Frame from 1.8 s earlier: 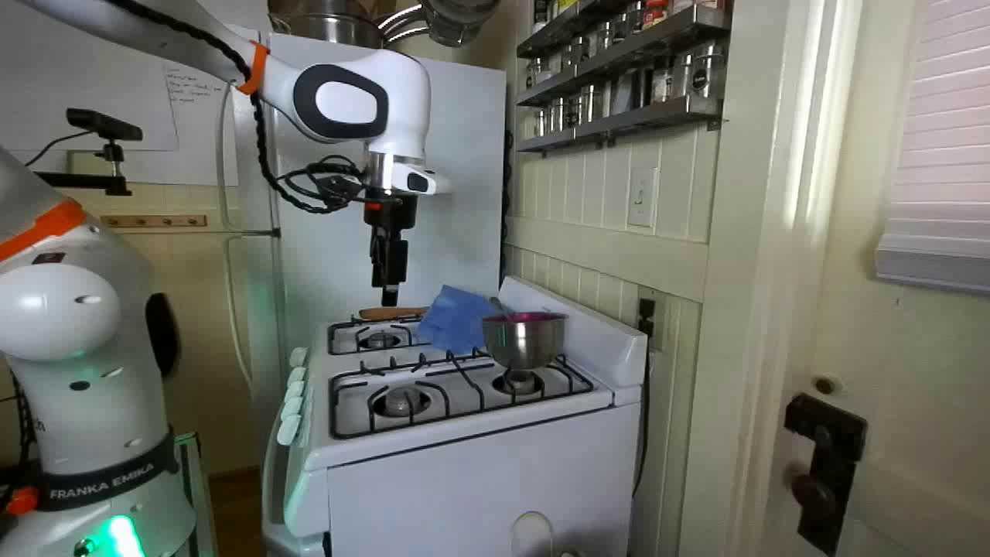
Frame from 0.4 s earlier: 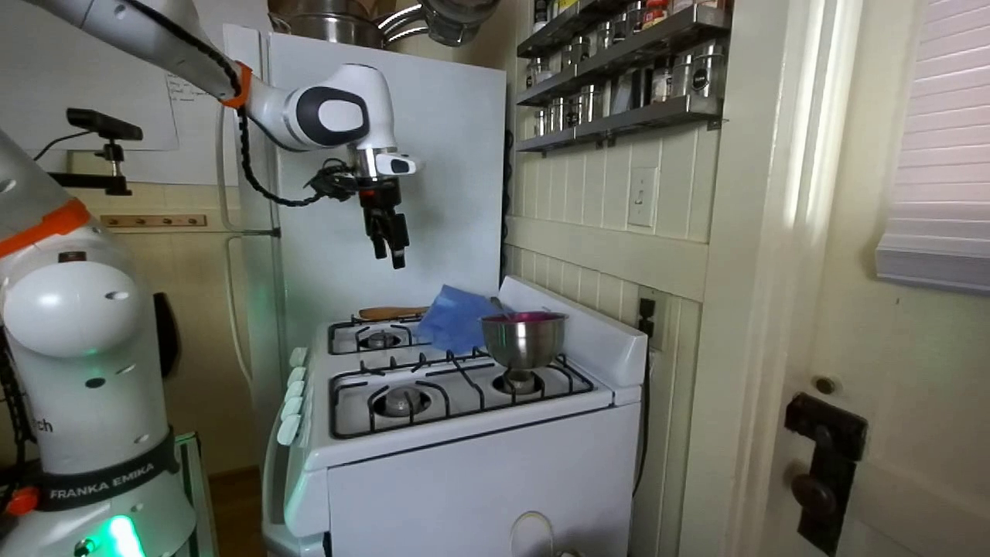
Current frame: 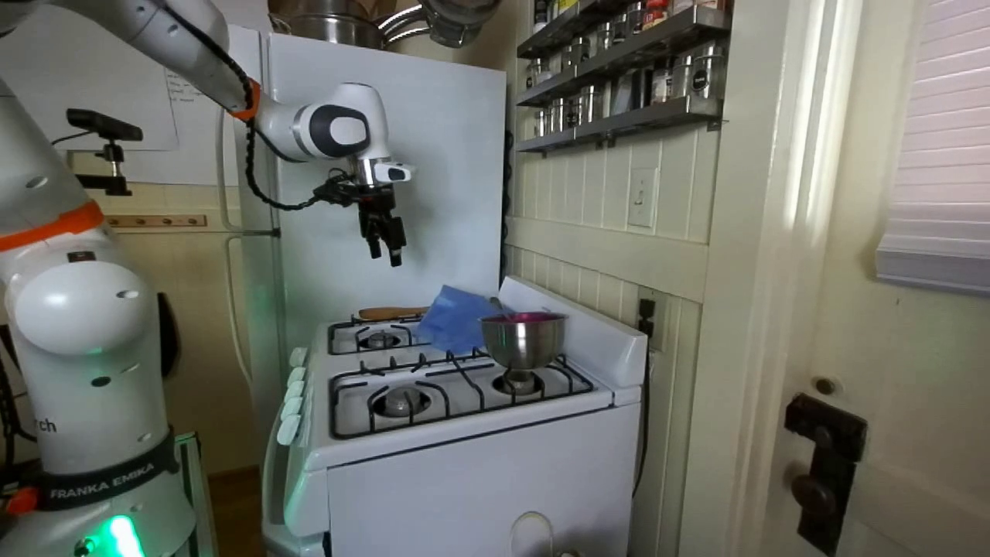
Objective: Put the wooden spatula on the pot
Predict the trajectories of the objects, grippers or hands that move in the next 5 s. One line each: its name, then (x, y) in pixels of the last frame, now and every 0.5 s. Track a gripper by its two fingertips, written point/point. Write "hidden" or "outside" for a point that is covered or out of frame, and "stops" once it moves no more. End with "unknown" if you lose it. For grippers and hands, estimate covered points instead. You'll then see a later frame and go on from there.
wooden spatula: (401, 313) (401, 313) (401, 313) (401, 313) (401, 313) (402, 312) (404, 311) (395, 287) (384, 249) (386, 228) (389, 206)
gripper: (397, 265)/(378, 259) (402, 264)/(386, 254) (397, 275)/(391, 258) (401, 299)/(401, 280) (407, 309)/(405, 292) (411, 315)/(409, 301) (413, 314)/(412, 309) (403, 290)/(401, 285) (385, 256)/(382, 249) (396, 256)/(392, 251) (378, 203)/(375, 202)

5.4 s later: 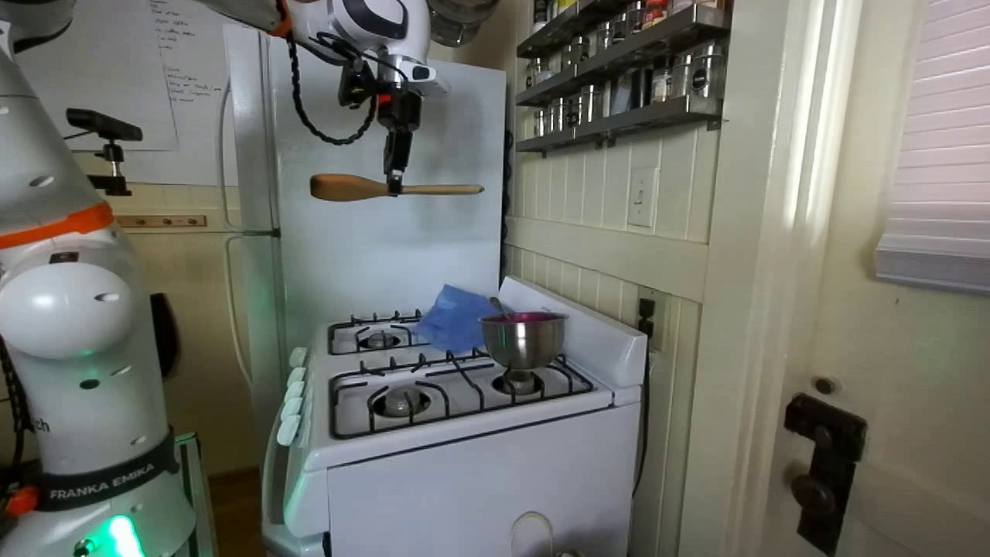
wooden spatula: (391, 189) (416, 210) (442, 232) (465, 251) (488, 269) (511, 287) (518, 296) (525, 305) (531, 313) stops
gripper: (395, 194)/(393, 197) (410, 203)/(405, 206) (454, 238)/(445, 239) (469, 251)/(460, 251) (505, 267)/(496, 267) (522, 291)/(513, 291) (528, 305)/(520, 305) (537, 311)/(529, 311) (541, 317)/(532, 317) (541, 317)/(529, 316) (549, 309)/(520, 307)

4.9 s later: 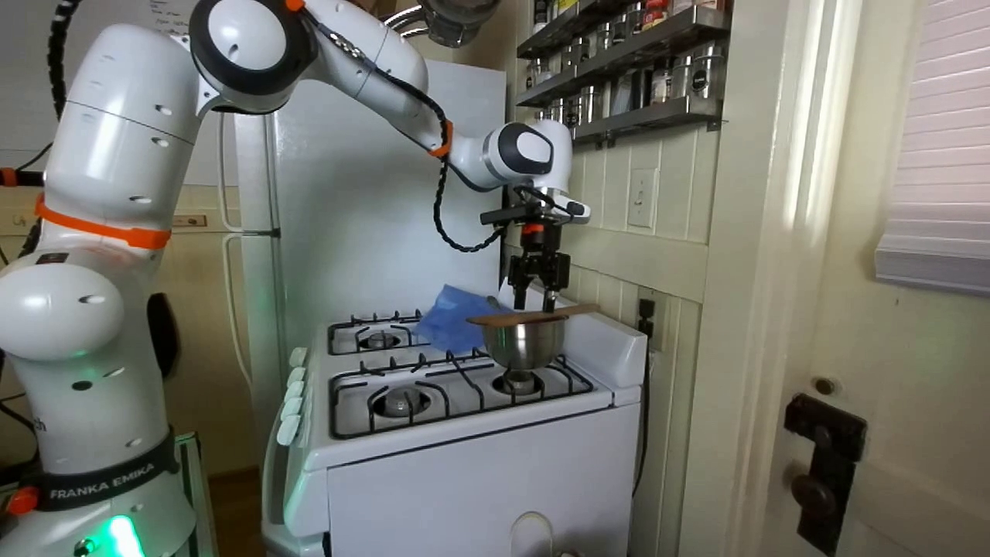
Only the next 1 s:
gripper: (547, 312)/(521, 310) (540, 260)/(512, 262) (459, 221)/(455, 225)

